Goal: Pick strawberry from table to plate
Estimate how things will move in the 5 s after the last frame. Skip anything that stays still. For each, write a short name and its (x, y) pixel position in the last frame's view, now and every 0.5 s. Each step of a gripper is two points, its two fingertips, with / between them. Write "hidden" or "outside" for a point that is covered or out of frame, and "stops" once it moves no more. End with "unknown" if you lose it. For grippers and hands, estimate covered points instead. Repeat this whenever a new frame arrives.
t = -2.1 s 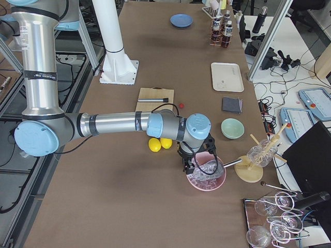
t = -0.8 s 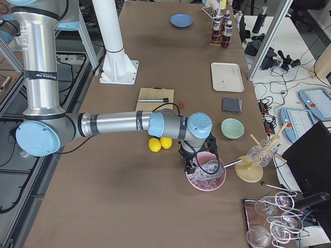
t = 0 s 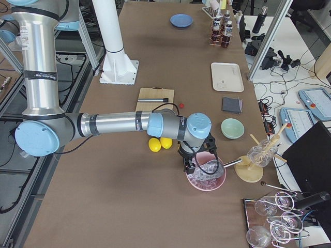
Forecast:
blue plate: (182, 20) (182, 20) (182, 20) (182, 20) (182, 20) (182, 20) (182, 20) (182, 20) (182, 25) (183, 30) (183, 36)
robot's left gripper: outside outside outside/(181, 1) (185, 4)/(185, 8) (184, 8)/(183, 13) (183, 10)/(182, 14) (183, 13)/(182, 16) (183, 14)/(183, 16) (183, 15)/(183, 15) (186, 17)/(186, 17) (183, 31)/(183, 31)

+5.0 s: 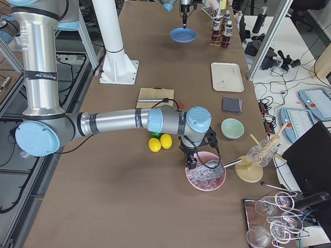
blue plate: (183, 35) (182, 50) (177, 63) (172, 72) stops
robot's left gripper: (184, 29)/(184, 30) (181, 48)/(181, 48) (174, 60)/(174, 60) (171, 63)/(171, 63) (172, 61)/(172, 64) (179, 51)/(179, 55) (187, 40)/(186, 44) (188, 36)/(187, 40) (188, 36)/(187, 40) (189, 30)/(188, 34) (192, 23)/(190, 27)
robot's right gripper: (181, 148)/(188, 165) (185, 141)/(191, 158) (186, 137)/(193, 153) (187, 134)/(194, 150) (189, 127)/(196, 141) (189, 110)/(193, 123) (183, 98)/(185, 109) (180, 101)/(182, 111) (180, 104)/(181, 107) (182, 87)/(182, 90) (172, 70)/(172, 74)

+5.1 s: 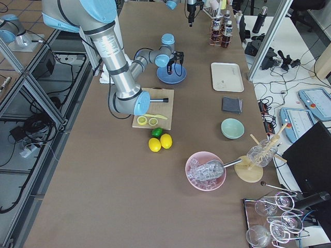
robot's left gripper: (192, 23)/(190, 27) (192, 22)/(190, 27) (192, 22)/(190, 27) (192, 18)/(191, 24) (195, 7)/(194, 13) outside/(190, 4) outside/(186, 3) stops
robot's right gripper: (171, 70)/(170, 74) (168, 73)/(168, 76) (168, 70)/(168, 77) (178, 68)/(178, 78) (192, 90)/(195, 102) (194, 127)/(200, 142) (190, 152)/(196, 169) (189, 154)/(196, 171) stops

